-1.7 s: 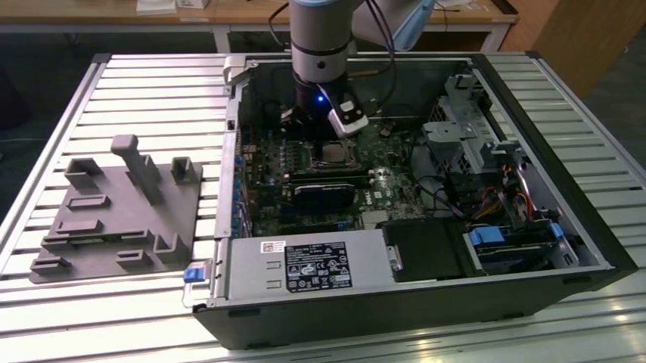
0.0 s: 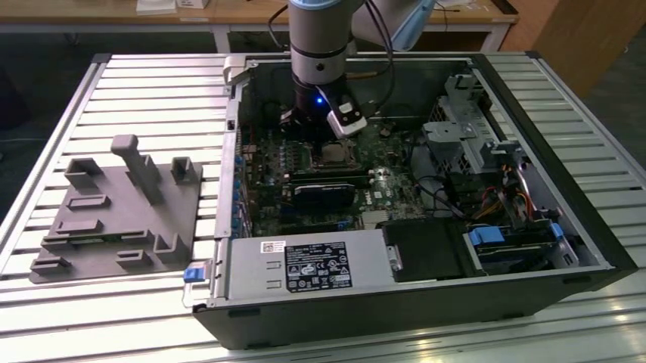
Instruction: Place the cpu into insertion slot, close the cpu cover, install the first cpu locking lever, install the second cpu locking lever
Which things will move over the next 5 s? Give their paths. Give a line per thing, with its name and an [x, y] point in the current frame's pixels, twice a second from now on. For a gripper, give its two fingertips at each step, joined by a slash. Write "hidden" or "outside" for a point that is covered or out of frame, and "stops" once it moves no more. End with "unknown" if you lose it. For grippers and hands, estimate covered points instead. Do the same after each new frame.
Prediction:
gripper: [319, 158]/[318, 158] [319, 158]/[318, 158] [319, 158]/[318, 158] [319, 158]/[318, 158] [319, 155]/[318, 155] [319, 153]/[319, 153] [322, 153]/[322, 153] [328, 153]/[327, 153] [333, 152]/[332, 152] [333, 151]/[333, 151] [334, 147]/[333, 147]

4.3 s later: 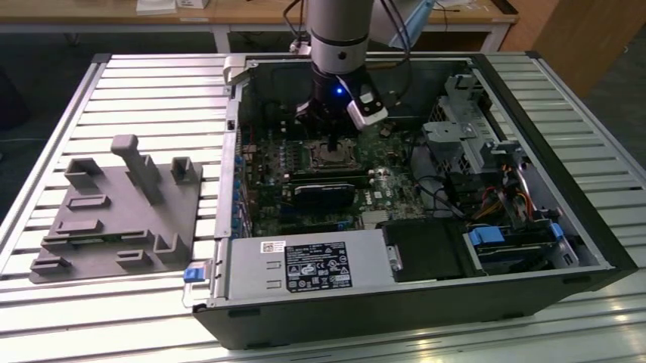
gripper: [333, 152]/[333, 152] [333, 148]/[333, 148] [334, 145]/[334, 145] [334, 144]/[334, 144] [334, 144]/[334, 144] [334, 144]/[334, 144] [334, 142]/[334, 142] [334, 141]/[334, 141] [333, 141]/[333, 141] [326, 142]/[326, 142] [316, 142]/[316, 142]

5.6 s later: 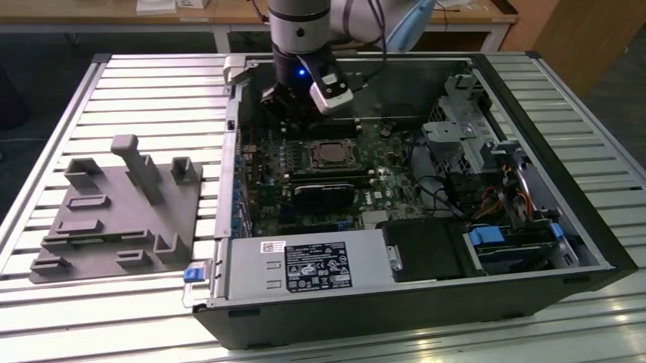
metal CPU locking lever: [304, 128] [304, 128] [304, 128] [304, 128] [304, 128] [305, 128] [310, 130] [315, 131] [321, 132] [326, 133] [326, 133]
gripper: [306, 143]/[306, 143] [300, 142]/[299, 142] [297, 140]/[297, 140] [296, 135]/[296, 135] [296, 129]/[295, 129] [295, 124]/[295, 124] [298, 124]/[297, 124] [304, 123]/[304, 123] [313, 123]/[312, 123] [316, 124]/[316, 124] [319, 125]/[318, 125]

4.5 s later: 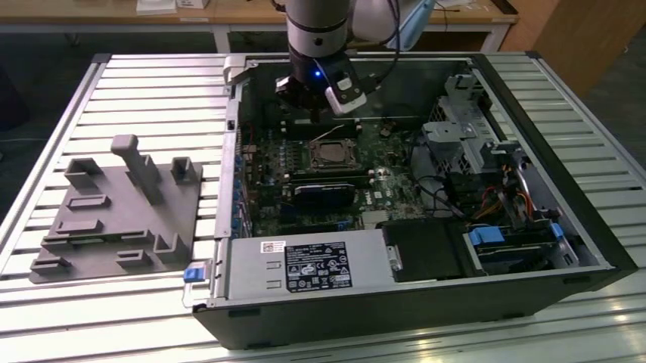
gripper: [316, 124]/[316, 124] [319, 125]/[318, 125] [323, 125]/[323, 125] [325, 127]/[325, 127] [328, 128]/[328, 128] [331, 130]/[331, 130] [332, 131]/[332, 131] stops

